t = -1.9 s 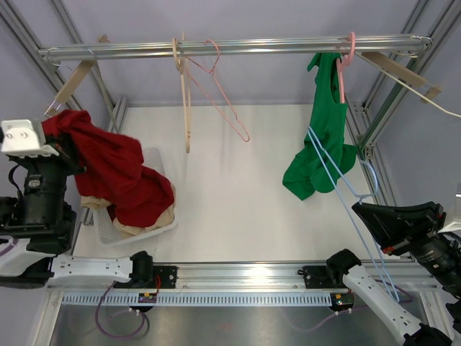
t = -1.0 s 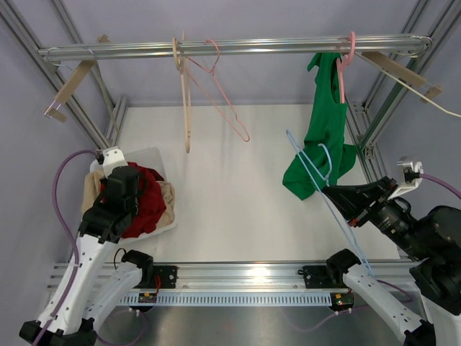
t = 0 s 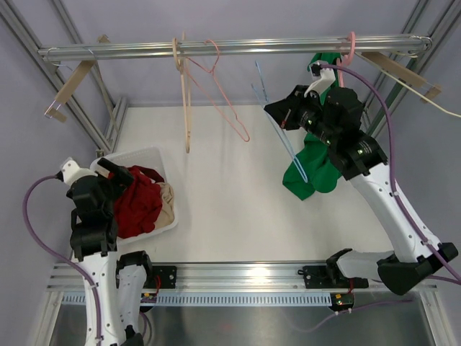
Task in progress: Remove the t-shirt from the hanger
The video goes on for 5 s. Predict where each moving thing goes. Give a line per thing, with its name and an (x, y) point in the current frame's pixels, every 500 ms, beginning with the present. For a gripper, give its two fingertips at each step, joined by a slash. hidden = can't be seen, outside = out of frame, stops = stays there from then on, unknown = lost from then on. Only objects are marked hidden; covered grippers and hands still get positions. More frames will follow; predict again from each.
blue wire hanger: (279, 128) (265, 102) (266, 98) (267, 102) (270, 104) (262, 88) (258, 84) (258, 86) (261, 84) (260, 86) (261, 89)
green t-shirt: (321, 135) (321, 135) (321, 135) (321, 135) (321, 135) (321, 135) (321, 135) (321, 135) (321, 135) (321, 134) (316, 120)
robot's left gripper: (104, 187)/(124, 168) (115, 167)/(138, 155) (165, 175)/(182, 178) (195, 192)/(209, 205) (227, 210)/(246, 229) (212, 194)/(233, 211) (212, 194)/(232, 211) (216, 201)/(235, 221) (217, 206)/(234, 227) stops
robot's right gripper: (268, 107)/(268, 107) (258, 83)/(258, 83) (259, 81)/(259, 81) (259, 83)/(259, 83) (265, 85)/(265, 85) (267, 93)/(273, 94) (296, 90)/(304, 91) (336, 85)/(352, 88) (340, 86)/(343, 87) (337, 89)/(337, 89) (330, 76)/(330, 76)

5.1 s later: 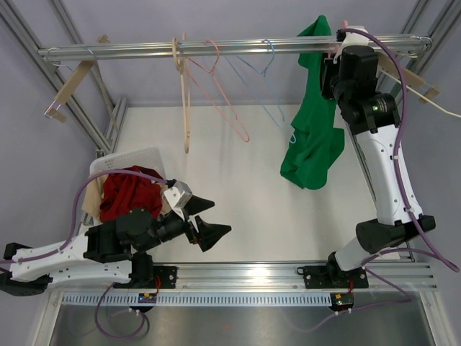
blue wire hanger: (262, 89) (266, 89) (257, 87) (262, 80) (255, 83) (260, 82) (258, 83) (260, 82) (257, 83) stops
green t-shirt: (314, 115) (315, 138) (321, 148) (357, 127) (357, 126) (345, 123) (375, 130) (375, 176) (356, 193) (323, 187) (140, 121)
thick pink plastic hanger: (331, 79) (338, 113) (353, 132) (392, 119) (389, 116) (387, 95) (417, 129) (411, 190) (387, 210) (369, 214) (321, 221)
robot's left gripper: (215, 204)/(231, 227) (226, 210)/(241, 234) (273, 228)/(285, 261) (333, 221)/(352, 256) (338, 253)/(338, 253) (297, 278)/(297, 278) (287, 266)/(287, 266) (291, 207)/(291, 207) (321, 191)/(338, 230) (314, 205)/(314, 205) (111, 75)/(112, 76)
robot's right gripper: (330, 79)/(330, 79) (333, 116)/(333, 116) (342, 142)/(342, 142) (377, 131)/(378, 131) (377, 133)/(377, 133) (368, 107)/(368, 107) (419, 156)/(419, 156) (428, 229)/(428, 229) (405, 241)/(405, 241) (384, 236)/(384, 236) (329, 233)/(329, 233)

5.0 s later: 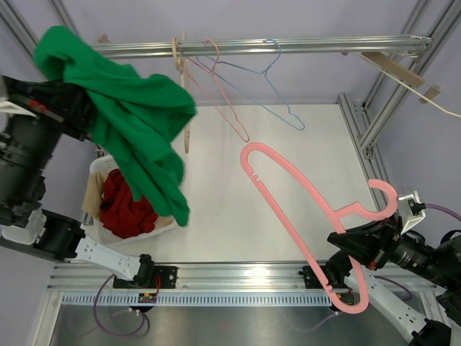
green t-shirt: (124, 115) (98, 147) (139, 183) (151, 193) (152, 190) (133, 183) stops
thick pink plastic hanger: (317, 222) (320, 217) (301, 197) (290, 175) (299, 167) (312, 163) (324, 161) (351, 143) (327, 122) (315, 106) (311, 88)
robot's left gripper: (98, 73)/(98, 73) (76, 111)/(77, 111) (106, 159)/(107, 159) (141, 180)/(141, 180) (146, 168)/(146, 168) (95, 165)/(95, 165) (106, 194)/(114, 186) (100, 190)/(119, 169) (97, 183)/(120, 164) (125, 168)/(151, 164) (177, 193)/(191, 208)
robot's right gripper: (329, 233)/(329, 233) (330, 228)/(330, 228) (312, 207)/(312, 207) (293, 178)/(293, 178) (304, 172)/(304, 172) (315, 171)/(315, 171) (322, 169)/(322, 169) (351, 150)/(351, 150) (327, 124)/(328, 124) (318, 105)/(318, 105) (311, 89)/(312, 89)

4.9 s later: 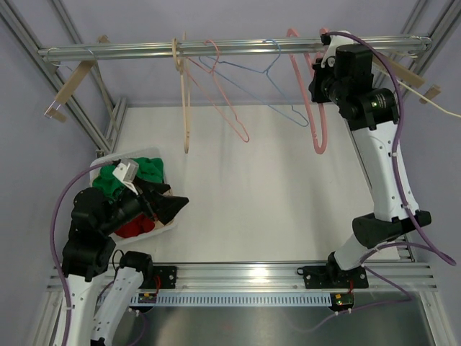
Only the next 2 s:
robot's left gripper: (170, 185)/(188, 197) (181, 199)/(193, 217) (180, 198)/(193, 215) (178, 196)/(192, 213) (133, 180)/(157, 191)
robot's right gripper: (313, 87)/(313, 87) (314, 87)/(314, 87) (306, 91)/(314, 91) (314, 106)/(342, 110) (340, 174)/(361, 171)

